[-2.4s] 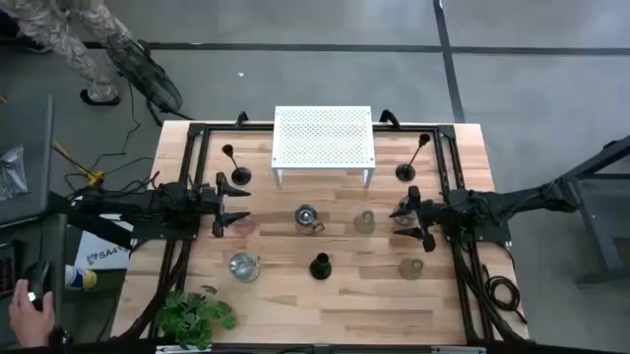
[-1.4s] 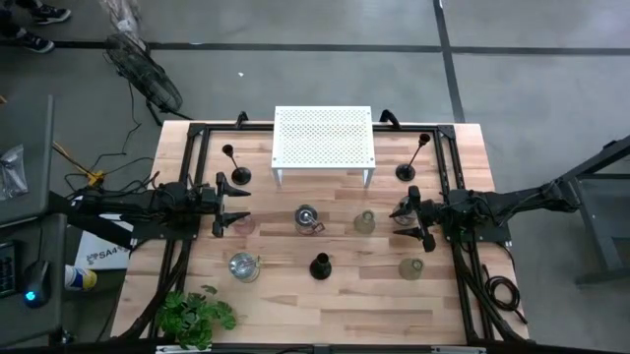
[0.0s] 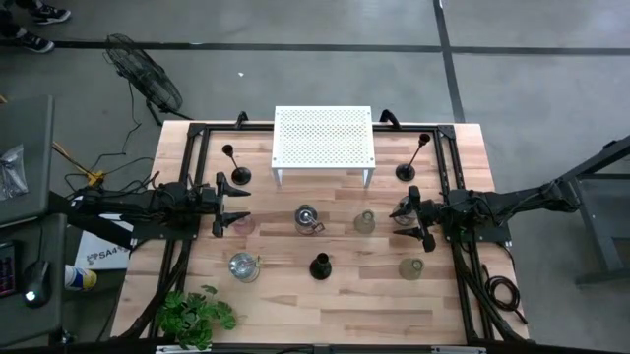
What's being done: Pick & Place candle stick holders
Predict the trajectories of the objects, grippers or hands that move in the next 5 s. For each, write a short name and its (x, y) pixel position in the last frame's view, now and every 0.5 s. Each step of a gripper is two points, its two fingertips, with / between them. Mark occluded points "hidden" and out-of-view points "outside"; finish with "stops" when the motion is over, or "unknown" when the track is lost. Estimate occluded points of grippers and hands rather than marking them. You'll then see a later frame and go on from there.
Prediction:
robot's right gripper: (393, 232)/(389, 218) (393, 232)/(389, 218) (393, 232)/(389, 218) (393, 232)/(389, 218) (393, 232)/(389, 218) (393, 232)/(389, 218) (399, 224)/(393, 211) (399, 218)/(393, 208) (402, 204)/(403, 197) (420, 208)/(428, 202) (435, 213)/(447, 206)

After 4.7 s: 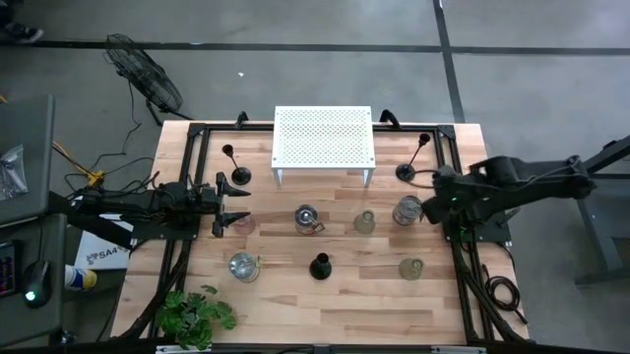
clear glass mug: (408, 210) (408, 210) (408, 210) (408, 210) (408, 210) (398, 214) (387, 217) (381, 219) (381, 219) (384, 217) (385, 214)
greenish glass candle holder: (364, 222) (364, 222) (364, 222) (364, 222) (364, 222) (360, 223) (356, 224) (352, 224) stops
robot's right gripper: (429, 210)/(440, 204) (436, 212)/(448, 206) (424, 204)/(435, 200) (419, 204)/(430, 199) (417, 203)/(428, 198) (415, 205)/(425, 200) (394, 209)/(403, 205) (392, 211)/(398, 208) (394, 209)/(396, 208) (395, 205)/(395, 205) (394, 202)/(394, 202)

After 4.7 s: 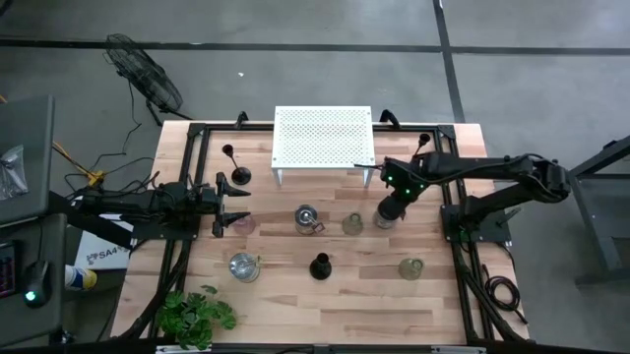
clear glass mug: (387, 214) (384, 214) (366, 181) (359, 147) (354, 119) (355, 117) (355, 115) stops
robot's right gripper: (397, 202)/(397, 202) (392, 203)/(392, 203) (379, 166)/(379, 166) (358, 124)/(358, 124) (365, 105)/(365, 105) (366, 100)/(367, 100) (364, 101)/(364, 101) (365, 97)/(365, 97) (366, 97)/(366, 97) (364, 99)/(365, 98) (365, 98)/(372, 94)

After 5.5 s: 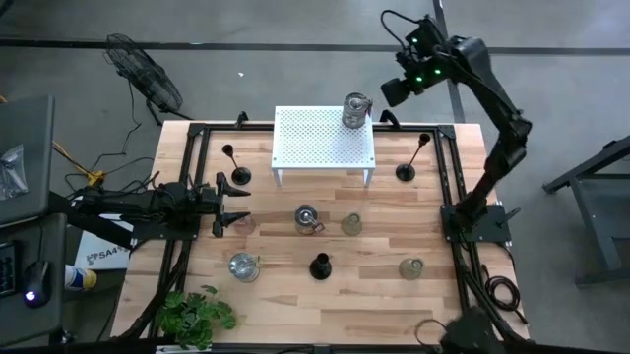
robot's left gripper: (251, 196)/(250, 214) (251, 196)/(250, 214) (251, 196)/(250, 214) (251, 196)/(250, 214) (251, 196)/(250, 214) (249, 187)/(249, 204) (252, 187)/(253, 204) (247, 206)/(247, 220) (237, 222)/(239, 234) (223, 244)/(230, 254) (219, 256)/(231, 265)
robot's right gripper: (391, 97)/(400, 93) (401, 118)/(409, 112) (398, 156)/(405, 149) (387, 183)/(392, 176) (377, 204)/(381, 195) (373, 208)/(377, 199) (373, 204)/(377, 195) (375, 204)/(378, 195) stops

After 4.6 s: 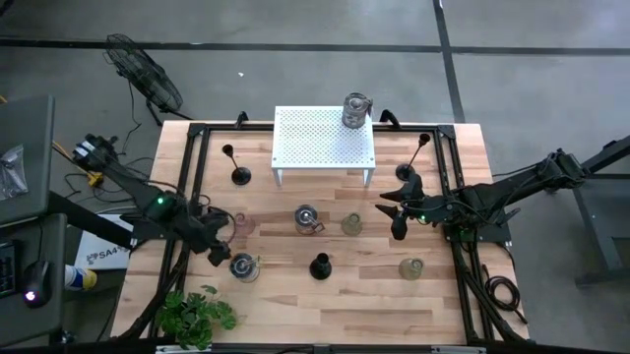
robot's left gripper: (222, 247)/(231, 257) (220, 256)/(232, 265) (225, 250)/(237, 259) (223, 253)/(236, 261) (222, 253)/(235, 262) (222, 255)/(234, 264) (229, 259)/(234, 263) (230, 261)/(232, 262) (231, 261)/(231, 261) (234, 259)/(234, 259) (240, 260)/(240, 260)

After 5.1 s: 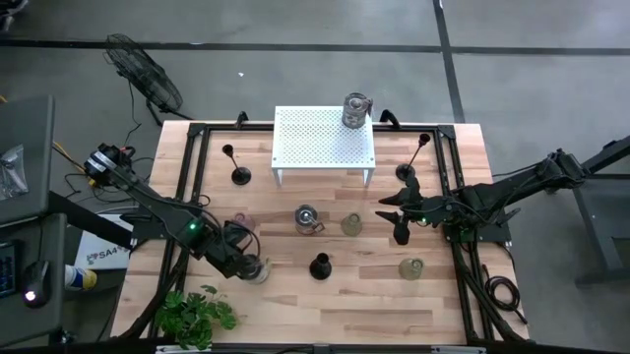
clear glass mug: (254, 269) (263, 245) (273, 208) (288, 163) (300, 153) (302, 149) (302, 148) (302, 148) (303, 148) (304, 145) (305, 142)
robot's left gripper: (241, 259)/(241, 259) (251, 239)/(251, 239) (265, 193)/(265, 193) (283, 147)/(283, 147) (293, 131)/(293, 131) (294, 115)/(294, 115) (268, 128)/(268, 128) (281, 160)/(281, 160) (292, 164)/(292, 164) (293, 148)/(293, 148) (293, 146)/(293, 146)

